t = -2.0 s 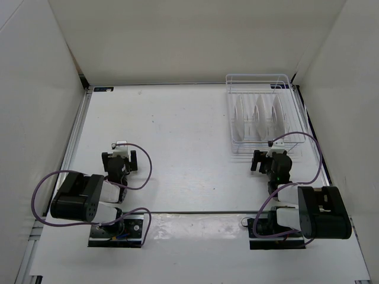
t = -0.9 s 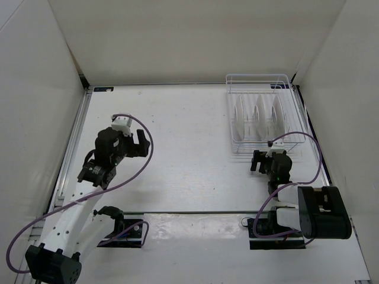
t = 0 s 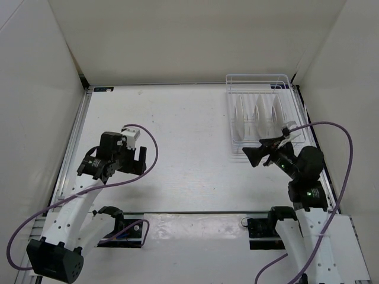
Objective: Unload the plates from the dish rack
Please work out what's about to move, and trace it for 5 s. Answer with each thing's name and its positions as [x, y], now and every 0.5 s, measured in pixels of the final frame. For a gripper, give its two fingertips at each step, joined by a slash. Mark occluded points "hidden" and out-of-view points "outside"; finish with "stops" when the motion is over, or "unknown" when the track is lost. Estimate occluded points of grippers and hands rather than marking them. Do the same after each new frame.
robot's right gripper: [244, 147]/[260, 140] [235, 113]/[244, 111] [244, 97]/[252, 99] [236, 101]/[242, 102] [236, 99]/[242, 99] [236, 102]/[242, 103] [238, 97]/[247, 97] [237, 104]/[245, 104] [240, 106]/[242, 106] [242, 101]/[243, 101] [241, 101]/[243, 101]

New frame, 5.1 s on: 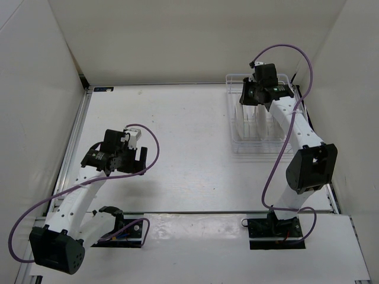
white plate with thin dark rim: [240, 117] [240, 117] [240, 117] [240, 117] [240, 117] [240, 117] [239, 117] [239, 116] [241, 110] [243, 99] [217, 116]
robot's right gripper: [241, 101]/[243, 101] [240, 102]/[241, 102] [240, 102]/[240, 102] [241, 103]/[241, 103] [241, 102]/[241, 102] [241, 103]/[242, 103] [240, 108]/[240, 108] [240, 107]/[240, 107] [241, 99]/[241, 99] [240, 91]/[240, 91] [207, 115]/[207, 115]

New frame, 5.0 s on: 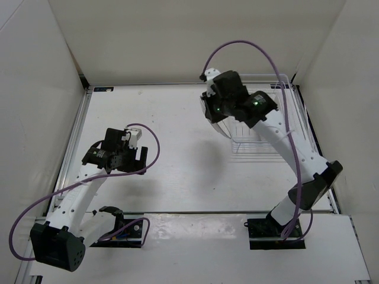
white plate with thin dark rim: [216, 117] [213, 133] [206, 142] [204, 145] [203, 147] [202, 148] [198, 148] stops
robot's right gripper: [207, 115]/[207, 115] [201, 134]/[201, 134] [191, 142]/[191, 142] [189, 145]/[189, 145] [184, 151]/[186, 150] [183, 154]/[185, 153] [180, 161]/[182, 160] [180, 161]/[183, 160] [183, 160]/[186, 158] [189, 126]/[208, 118] [253, 90]/[273, 94]

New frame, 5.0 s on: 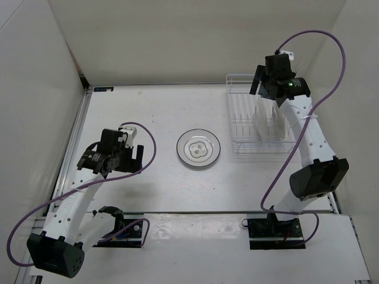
plate with green and red rim: [261, 117] [261, 117] [261, 117] [261, 117] [260, 117] [264, 112] [268, 105] [255, 108] [237, 122] [236, 167] [247, 179]
robot's right gripper: [257, 90]/[276, 95] [260, 100]/[272, 104] [261, 104]/[267, 107] [262, 104]/[264, 105] [261, 103]/[263, 104] [263, 100]/[265, 100] [275, 86]/[275, 86] [259, 90]/[259, 90] [233, 109]/[233, 109] [227, 160]/[227, 160] [230, 173]/[230, 173]

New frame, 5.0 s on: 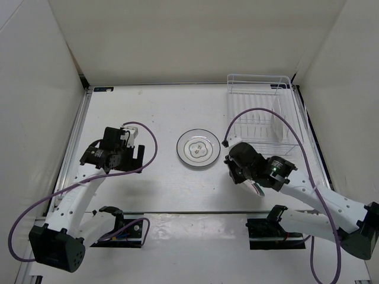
plate with green and red rim: [247, 179] [243, 181] [240, 181] [236, 182] [234, 181] stops
robot's right gripper: [231, 173]/[231, 173] [224, 176]/[224, 176] [218, 183]/[220, 182] [212, 191]/[214, 190] [212, 194]/[216, 192] [214, 193]/[220, 190] [214, 170]/[229, 162] [249, 117]/[262, 116] [270, 104]/[282, 106] [275, 98]/[285, 102] [273, 104]/[279, 105]

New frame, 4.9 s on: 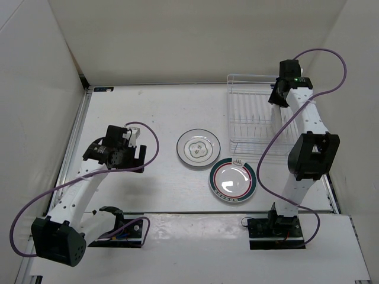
plate with green and red rim: [277, 119] [277, 119] [277, 119] [278, 118] [286, 110] [277, 109] [248, 121] [239, 149] [242, 161] [236, 175] [235, 178]
white wire dish rack: [263, 115] [263, 115] [264, 116] [265, 117] [269, 116] stops
robot's right gripper: [273, 104]/[279, 105] [278, 103]/[281, 104] [278, 103]/[280, 104] [281, 103]/[281, 103] [285, 93]/[286, 93] [276, 84]/[276, 84] [234, 116]/[234, 116] [222, 146]/[222, 146] [225, 157]/[225, 157] [220, 170]/[220, 170] [218, 176]/[218, 176]

